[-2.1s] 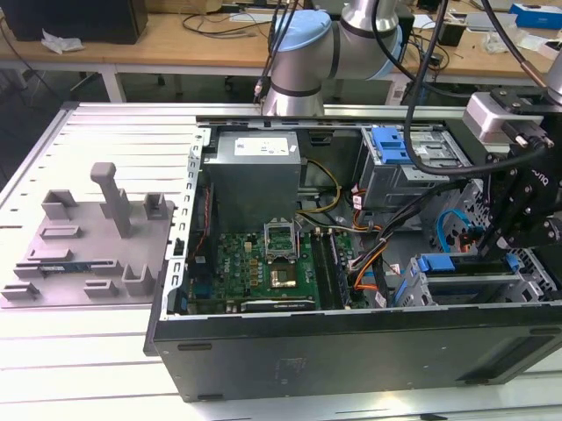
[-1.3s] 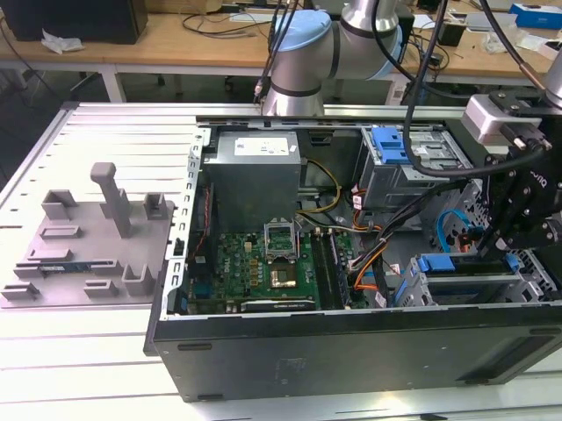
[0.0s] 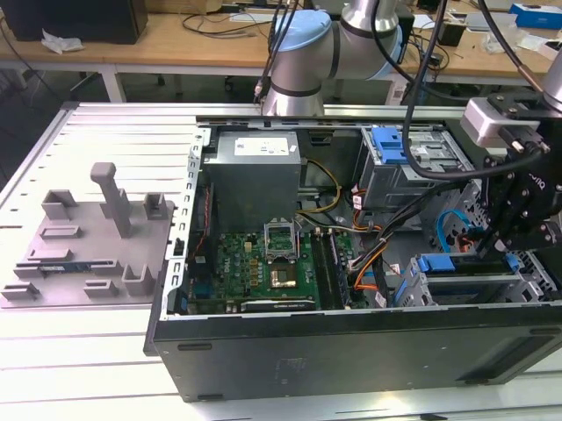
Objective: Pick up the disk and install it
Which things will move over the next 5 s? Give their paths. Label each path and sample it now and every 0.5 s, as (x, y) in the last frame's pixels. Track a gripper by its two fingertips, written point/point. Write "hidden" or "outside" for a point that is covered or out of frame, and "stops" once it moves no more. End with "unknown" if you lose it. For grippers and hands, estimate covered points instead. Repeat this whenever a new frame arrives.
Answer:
gripper: (486, 253)/(488, 258) (485, 254)/(487, 259) (484, 251)/(489, 261) (490, 243)/(496, 253) (498, 233)/(504, 243) (501, 229)/(508, 239) (501, 229)/(508, 239) (501, 229)/(508, 239) (495, 219)/(502, 228) (490, 217)/(496, 226) (484, 218)/(490, 227)

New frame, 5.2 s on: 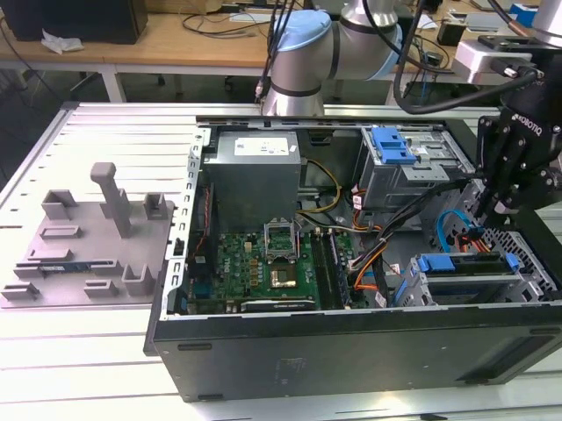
gripper: (483, 218)/(489, 227) (479, 214)/(491, 231) (479, 217)/(491, 234) (477, 217)/(488, 235) (478, 222)/(490, 240) (477, 221)/(488, 240) (476, 222)/(487, 240) (475, 223)/(486, 241) (473, 220)/(482, 238) (475, 225)/(479, 234) (475, 228)/(477, 233)

